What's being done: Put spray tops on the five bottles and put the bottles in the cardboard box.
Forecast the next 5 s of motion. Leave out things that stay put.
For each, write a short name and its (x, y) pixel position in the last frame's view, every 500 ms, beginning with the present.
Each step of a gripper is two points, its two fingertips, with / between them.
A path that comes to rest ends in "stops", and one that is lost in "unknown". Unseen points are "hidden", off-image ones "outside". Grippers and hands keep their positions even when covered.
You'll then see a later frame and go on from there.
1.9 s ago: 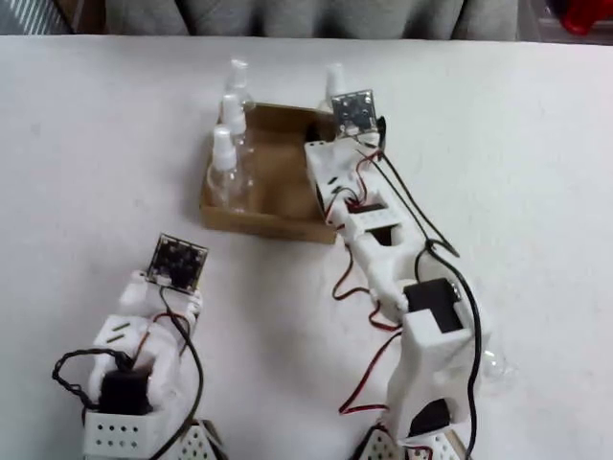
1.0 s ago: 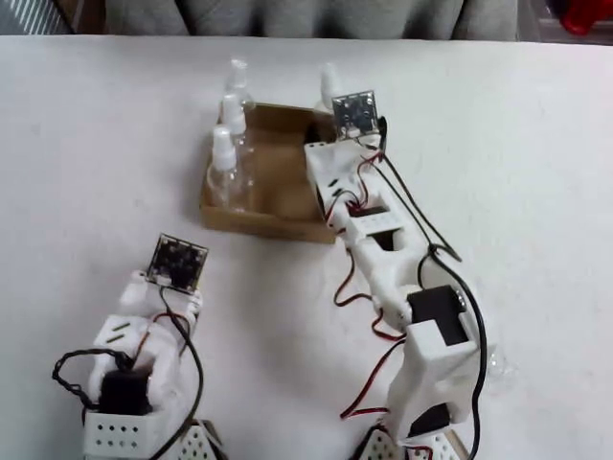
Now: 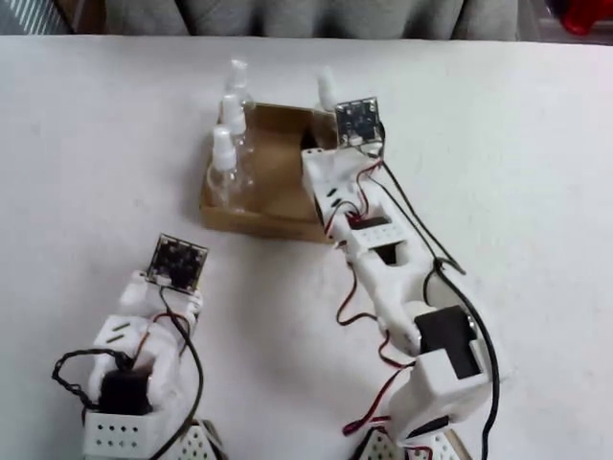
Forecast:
white spray top with tube: (173, 358) (173, 358) (173, 358) (173, 358) (173, 358) (173, 358) (173, 358) (173, 358) (163, 345) (154, 321) (159, 302)
left gripper: (180, 278)/(193, 281) (180, 278)/(193, 281) (178, 277)/(190, 279) (165, 272)/(178, 272) (153, 266)/(167, 265) (110, 264)/(125, 262) (140, 309)/(169, 309) (148, 335)/(206, 334) (154, 333)/(188, 333) (145, 302)/(170, 303) (150, 279)/(173, 279)
right gripper: (306, 127)/(355, 122) (316, 141)/(367, 135) (379, 198)/(427, 195) (452, 275)/(490, 286) (525, 351)/(553, 378) (513, 351)/(535, 382) (499, 352)/(516, 385) (498, 351)/(511, 384) (498, 351)/(511, 384) (510, 343)/(526, 378) (515, 338)/(532, 371)

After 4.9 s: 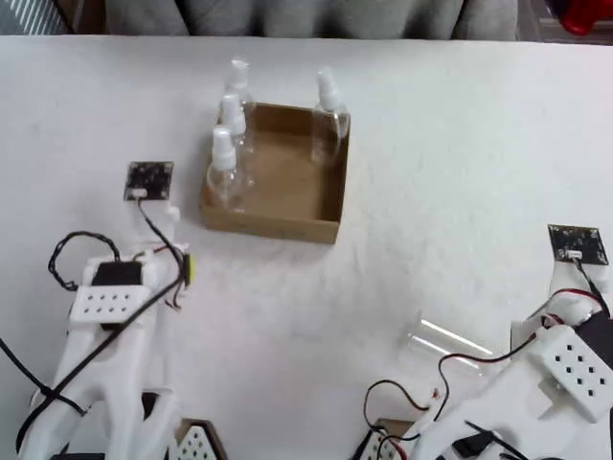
clear plastic bottle: (455, 349) (455, 349) (455, 350) (448, 338) (448, 340) (447, 341) (442, 333) (430, 320) (424, 316) (432, 320) (458, 321)
left gripper: (151, 280)/(174, 280) (143, 275)/(166, 275) stops
right gripper: (518, 334)/(536, 367) (501, 355)/(512, 385) (498, 355)/(503, 384) (486, 338)/(494, 365) (486, 331)/(497, 361) (487, 336)/(495, 362) (484, 322)/(490, 345) (467, 290)/(479, 308) (445, 272)/(465, 285) (445, 275)/(467, 289) (436, 292)/(467, 300)

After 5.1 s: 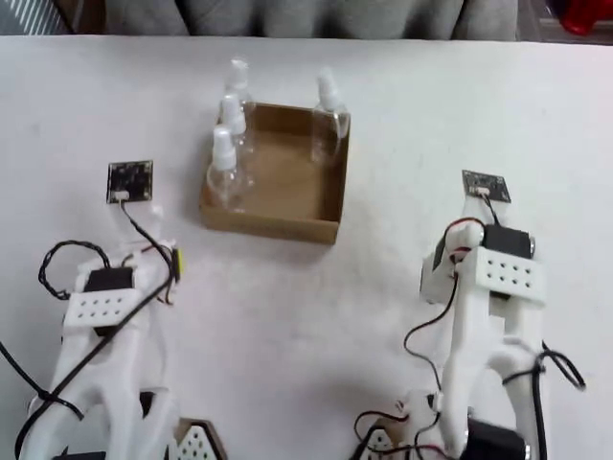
clear plastic bottle: (465, 321) (472, 314) (524, 323) (567, 353) (570, 353) hidden hidden hidden hidden hidden hidden
right gripper: (434, 296)/(466, 303) (447, 292)/(481, 303) (502, 299)/(532, 321) (545, 330)/(572, 364) (550, 329)/(578, 365) (549, 326)/(577, 363) (549, 320)/(577, 359) (554, 312)/(583, 352) (554, 312)/(584, 351) (556, 312)/(586, 348) (556, 310)/(585, 344)

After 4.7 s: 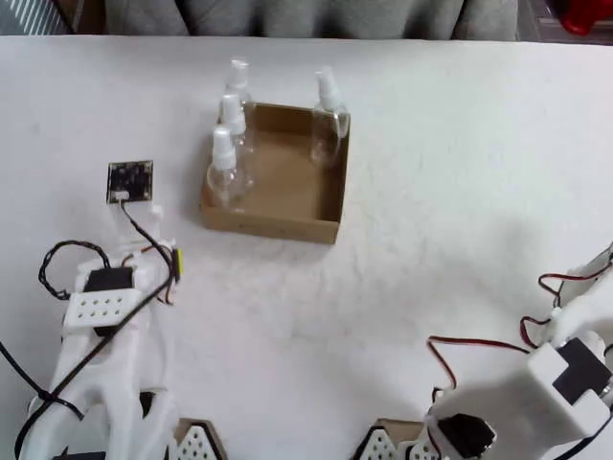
clear plastic bottle: hidden hidden hidden hidden hidden hidden hidden (390, 199) (310, 219) (269, 256) (256, 273)
white spray top with tube: (151, 300) (151, 300) (151, 300) (151, 301) (151, 301) (151, 302) (151, 302) (151, 302) (143, 295) (98, 246) (15, 126)
left gripper: (140, 274)/(163, 273) (140, 274)/(163, 273) (140, 274)/(163, 273) (140, 275)/(163, 274) (140, 275)/(163, 274) (141, 276)/(164, 275) (141, 276)/(164, 275) (141, 276)/(164, 275) (132, 269)/(155, 268) (85, 222)/(105, 217) (0, 101)/(8, 92)
right gripper: (557, 311)/(587, 347) (556, 309)/(584, 342) (554, 307)/(581, 337) (548, 297)/(577, 325) (541, 284)/(573, 310) (517, 261)/(556, 280) (435, 219)/(482, 222) (365, 189)/(414, 181) (280, 212)/(330, 189) (239, 252)/(281, 225) (224, 272)/(261, 240)

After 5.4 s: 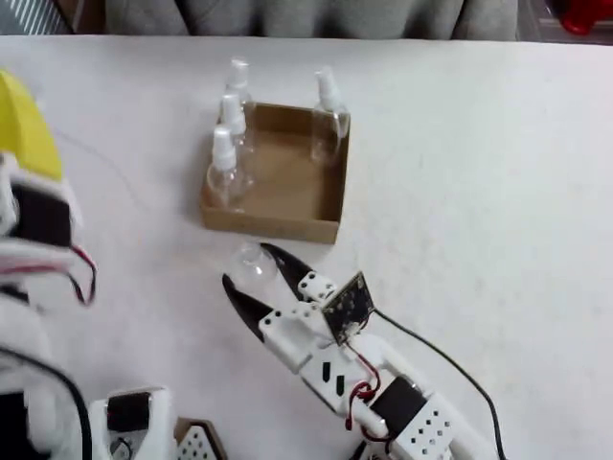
clear plastic bottle: (256, 274) (253, 282) (250, 287) (250, 287) (250, 287) (250, 287) (250, 287) (251, 287) (252, 287) (257, 283) (263, 274)
white spray top with tube: (29, 110) (106, 140) (169, 167) (177, 179) (183, 186) (185, 194) (188, 202) (202, 211) (224, 220) (238, 232) (250, 242)
left gripper: (0, 77)/(2, 70) (67, 108)/(88, 98) (122, 135)/(158, 123) (132, 150)/(166, 139) (138, 161)/(172, 150) (142, 169)/(174, 159) (147, 178)/(177, 168) (168, 187)/(195, 180) (202, 196)/(228, 192) (215, 204)/(253, 205) (211, 203)/(267, 211)
right gripper: (225, 274)/(261, 242) (220, 282)/(255, 250) (216, 289)/(250, 256) (216, 289)/(248, 255) (216, 289)/(248, 255) (216, 289)/(248, 255) (216, 289)/(248, 255) (217, 289)/(249, 255) (219, 290)/(250, 255) (225, 290)/(259, 254) (232, 285)/(269, 249)

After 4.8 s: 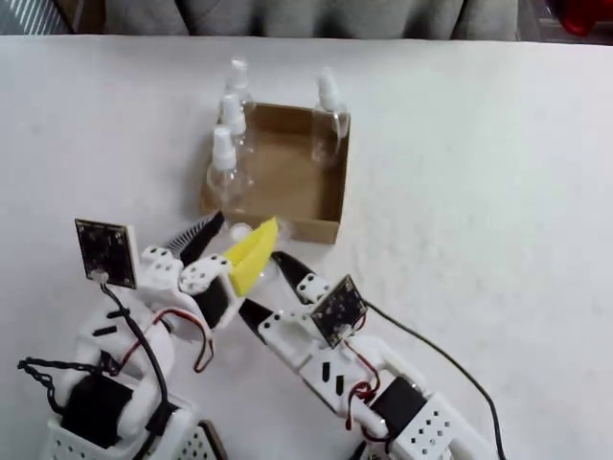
clear plastic bottle: (263, 277) (262, 270) (289, 256) (321, 233) (312, 237) (305, 239) (319, 229) (333, 219) (341, 197) (328, 175) (317, 172)
white spray top with tube: (248, 244) (254, 239) (285, 221) (340, 192) (347, 193) (342, 201) (355, 207) (369, 213) (378, 199) (347, 150) (328, 138)
left gripper: (222, 212)/(276, 218) (194, 190)/(255, 201) (203, 217)/(256, 221) (254, 249)/(265, 246) (316, 291)/(321, 299) (296, 271)/(304, 280) (241, 269)/(251, 275) (187, 268)/(199, 269) (170, 267)/(183, 268) (162, 266)/(175, 267) (163, 266)/(176, 267)
right gripper: (234, 290)/(271, 252) (230, 277)/(266, 243) (263, 254)/(303, 222) (302, 214)/(348, 206) (303, 208)/(349, 206) (296, 215)/(342, 210) (309, 210)/(354, 203) (323, 205)/(366, 195) (328, 183)/(373, 171) (309, 154)/(355, 147) (297, 149)/(341, 142)

